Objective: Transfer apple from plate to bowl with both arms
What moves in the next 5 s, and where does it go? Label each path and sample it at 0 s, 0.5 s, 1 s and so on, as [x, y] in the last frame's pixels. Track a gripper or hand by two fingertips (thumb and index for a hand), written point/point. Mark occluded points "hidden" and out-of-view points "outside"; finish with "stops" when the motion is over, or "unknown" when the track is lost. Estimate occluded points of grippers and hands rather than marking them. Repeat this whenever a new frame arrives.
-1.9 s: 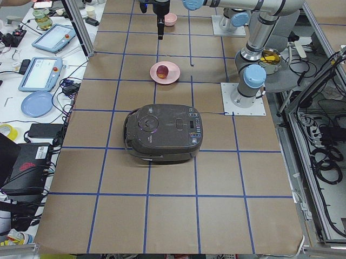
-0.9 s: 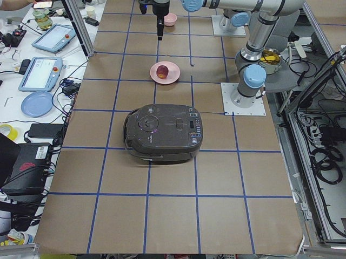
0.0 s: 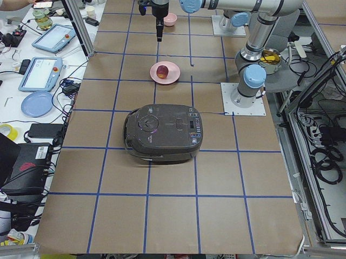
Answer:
red apple: [162, 71] [162, 71] [162, 71] [162, 71] [162, 71] [161, 70] [160, 68] [158, 59] [156, 54] [156, 52] [155, 50]
human hand: outside outside [38, 2]/[41, 1] [37, 3]/[41, 3] outside outside outside outside outside outside [18, 24]/[17, 29]
robot's left gripper: [160, 43]/[160, 31] [159, 44]/[160, 33] [161, 49]/[161, 38] [161, 66]/[162, 55] [163, 75]/[163, 65] [161, 79]/[162, 70] [159, 75]/[159, 68] [156, 65]/[155, 57] [155, 60]/[154, 52] [156, 59]/[154, 51] [155, 57]/[154, 49]

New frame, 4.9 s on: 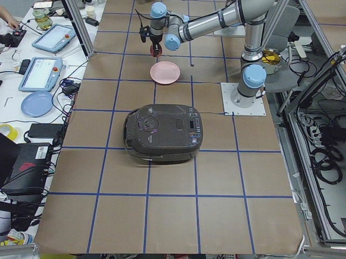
red apple: [156, 50] [154, 49] [153, 48] [153, 47] [153, 46] [154, 44] [155, 41] [160, 38] [166, 33] [169, 34] [170, 35]
robot's left gripper: [155, 57]/[154, 50] [154, 56]/[153, 48] [153, 55]/[152, 47] [152, 53]/[150, 45] [152, 52]/[151, 44] [153, 53]/[151, 44] [153, 52]/[152, 43] [162, 43]/[160, 35] [167, 40]/[165, 33] [170, 39]/[168, 32] [170, 41]/[169, 33]
robot's right gripper: outside [168, 13]/[168, 7] [172, 20]/[172, 16] [170, 19]/[170, 19] [167, 28]/[167, 28] [171, 37]/[172, 36] [166, 30]/[166, 25] [165, 6]/outside outside stops

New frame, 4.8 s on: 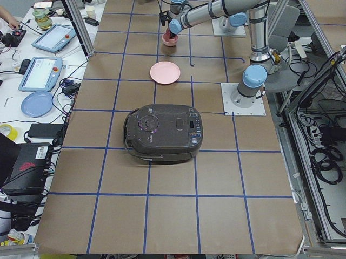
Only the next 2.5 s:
robot's left gripper: [171, 39]/[169, 32] [170, 42]/[168, 34] [168, 40]/[167, 30] [163, 44]/[163, 34] [164, 53]/[164, 42] [165, 43]/[164, 32]

